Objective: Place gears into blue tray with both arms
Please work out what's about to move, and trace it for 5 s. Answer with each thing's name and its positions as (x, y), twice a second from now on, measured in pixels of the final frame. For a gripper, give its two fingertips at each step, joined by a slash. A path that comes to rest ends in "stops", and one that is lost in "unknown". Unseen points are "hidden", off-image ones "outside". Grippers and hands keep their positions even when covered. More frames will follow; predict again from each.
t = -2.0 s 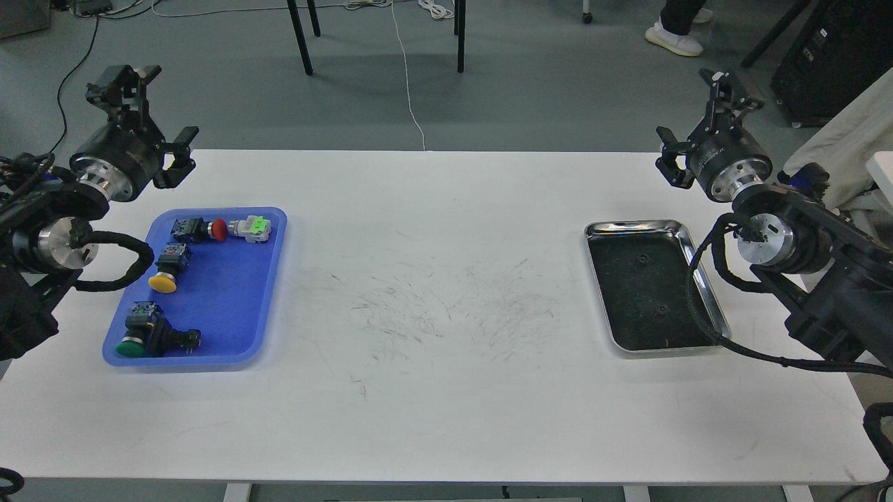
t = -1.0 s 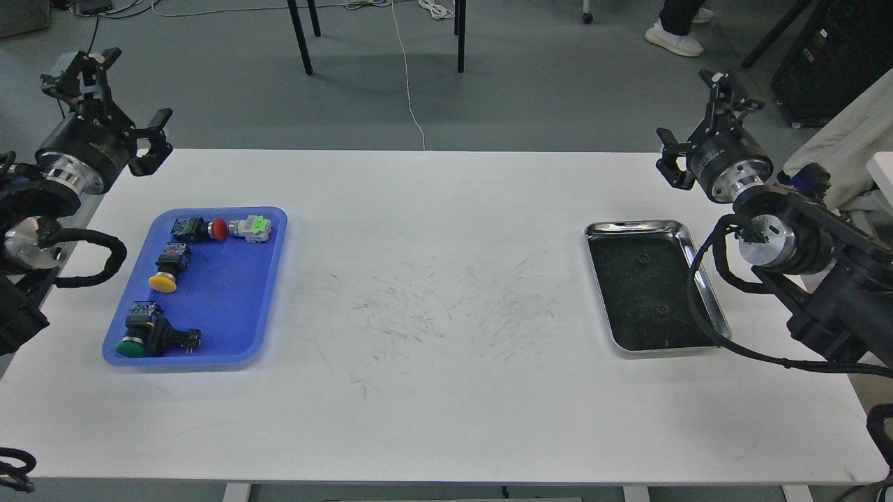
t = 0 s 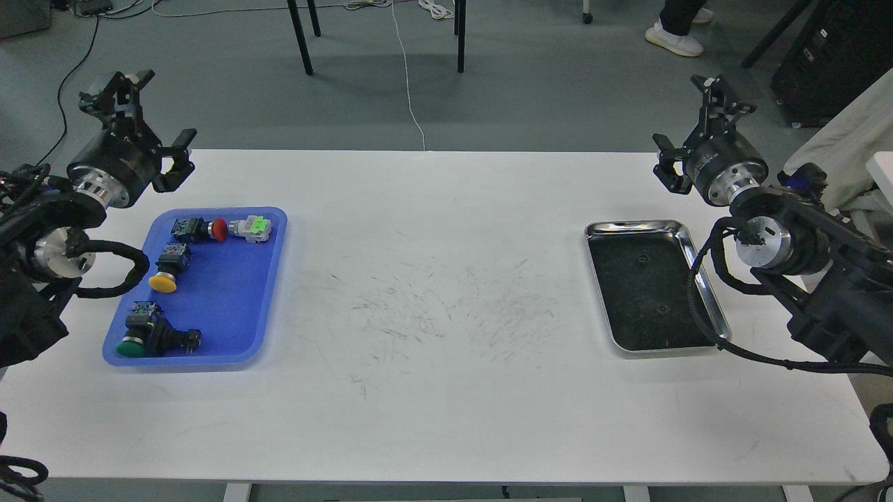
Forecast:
robot's left gripper: (151, 76)/(192, 129) (153, 80)/(193, 132) (165, 79)/(204, 132) (170, 81)/(207, 134) (170, 74)/(207, 127) (162, 69)/(201, 123) (160, 67)/(200, 121) (163, 68)/(202, 121) (157, 67)/(197, 120) (157, 66)/(197, 119) (149, 64)/(190, 117)
robot's right gripper: (699, 80)/(662, 133) (700, 86)/(666, 139) (704, 92)/(675, 147) (703, 109)/(679, 165) (707, 111)/(699, 168) (678, 108)/(696, 157) (670, 146)/(717, 167) (675, 153)/(725, 158) (662, 168)/(711, 170) (688, 239)/(733, 212) (647, 244)/(685, 210)

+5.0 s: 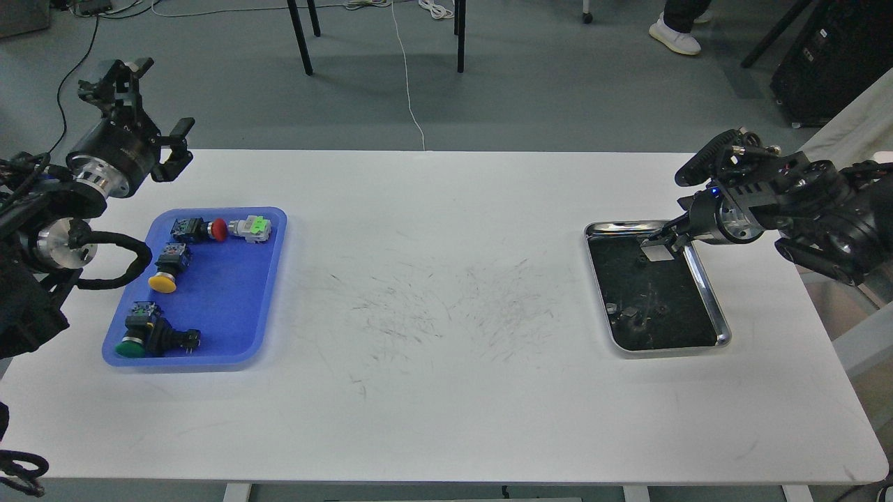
small black gear: (642, 259) (642, 259) (642, 259) (642, 259) (641, 260) (638, 263) (634, 265) (623, 256) (536, 181) (421, 182) (405, 221)
robot's left gripper: (149, 64)/(190, 117) (145, 63)/(187, 117) (145, 66)/(186, 120) (146, 68)/(186, 121) (148, 67)/(188, 121) (147, 67)/(187, 121) (147, 68)/(187, 122) (147, 68)/(187, 122) (133, 64)/(174, 119) (109, 59)/(151, 115) (94, 50)/(138, 107)
robot's right gripper: (647, 244)/(685, 210) (628, 264)/(662, 233) (636, 268)/(667, 241) (640, 264)/(673, 241) (634, 267)/(665, 246) (635, 270)/(655, 256) (638, 269)/(644, 265) (631, 261)/(631, 261) (545, 184)/(545, 184) (404, 184)/(405, 184) (409, 220)/(409, 219)

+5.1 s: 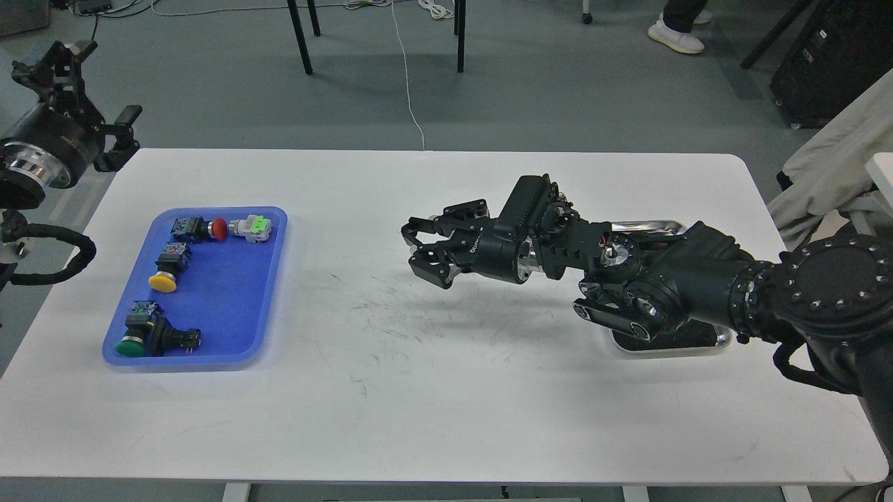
small black gear: (407, 231) (399, 285) (399, 327) (405, 339) (411, 341) (407, 324) stops
robot's left gripper: (92, 47)/(137, 105) (85, 39)/(131, 98) (51, 23)/(101, 85) (30, 12)/(83, 77) (30, 9)/(83, 75) (30, 11)/(83, 76) (48, 15)/(91, 79) (101, 36)/(133, 96) (139, 92)/(165, 148) (211, 100)/(193, 142) (208, 94)/(183, 133)
robot's right gripper: (410, 233)/(410, 233) (399, 292)/(400, 292) (401, 334)/(401, 333) (408, 346)/(408, 346) (408, 369)/(423, 331) (388, 302)/(414, 266) (391, 125)/(431, 112) (437, 51)/(476, 59) (487, 27)/(523, 43) (528, 8)/(564, 26) (550, 2)/(585, 21)

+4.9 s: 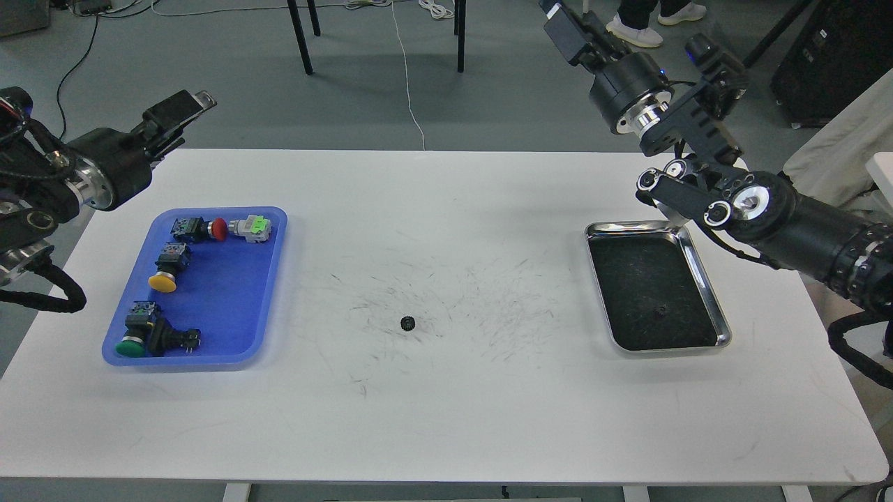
robot's left gripper: (208, 96)/(181, 133) (176, 63)/(167, 108) (110, 12)/(119, 70) (109, 14)/(126, 73) (137, 51)/(156, 104) (152, 72)/(167, 121) (170, 93)/(168, 135) (188, 145)/(157, 159) (226, 218)/(189, 208) (208, 256)/(172, 229) (214, 268)/(179, 234)
robot's right gripper: (549, 0)/(584, 20) (555, 10)/(589, 29) (550, 23)/(585, 41) (546, 26)/(580, 45) (545, 30)/(579, 48) (546, 38)/(580, 56) stops

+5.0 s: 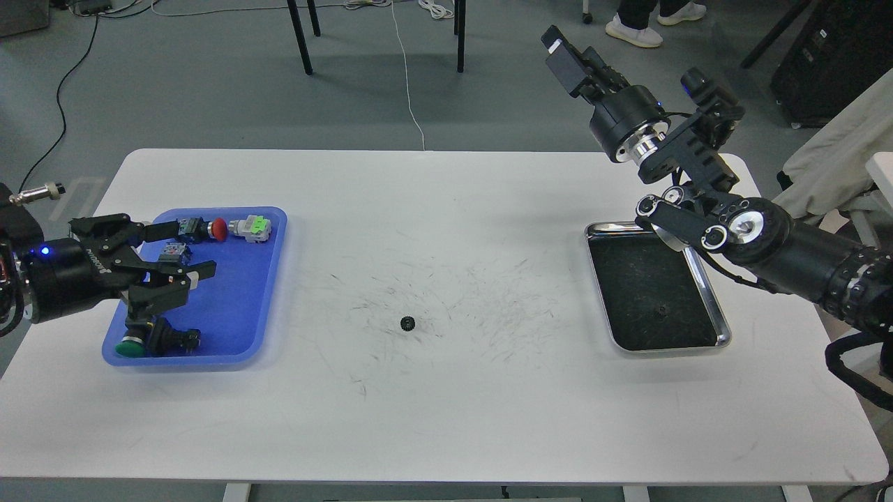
robot's left gripper: (215, 267)/(180, 233) (273, 289)/(247, 248) (357, 307)/(340, 261) (399, 326)/(390, 279) (408, 336)/(402, 293) (420, 346)/(414, 304) (424, 342)/(417, 300) (423, 340)/(416, 298) (423, 342)/(417, 303) (418, 341)/(412, 310) (414, 327)/(411, 313)
robot's right gripper: (550, 36)/(583, 55) (550, 39)/(584, 57) (553, 43)/(586, 62) (556, 47)/(590, 65) (557, 53)/(590, 71) (561, 58)/(594, 76) (631, 59)/(653, 91) (738, 107)/(729, 153) (748, 113)/(735, 160) stops

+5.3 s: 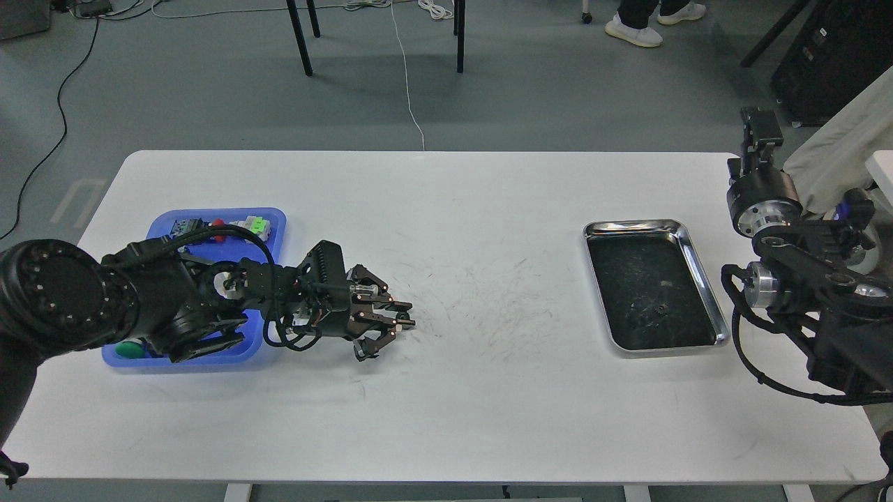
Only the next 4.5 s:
small black gear: (405, 318) (332, 254) (258, 232) (237, 252) (235, 266) stops
robot's left gripper: (409, 324)/(407, 317) (349, 264)/(347, 260) (249, 220)/(245, 219) (239, 254)/(233, 254) (239, 255)/(222, 253) (199, 184)/(174, 192) (120, 115)/(113, 153) (168, 108)/(175, 150) (178, 113)/(185, 155) (174, 114)/(181, 156)
robot's right gripper: (750, 111)/(736, 158) (744, 110)/(730, 156) (742, 100)/(728, 148) (741, 91)/(727, 139) (743, 90)/(728, 138) (742, 67)/(726, 118) (720, 58)/(719, 109) (673, 156)/(706, 181) (673, 256)/(712, 237) (660, 304)/(690, 276)

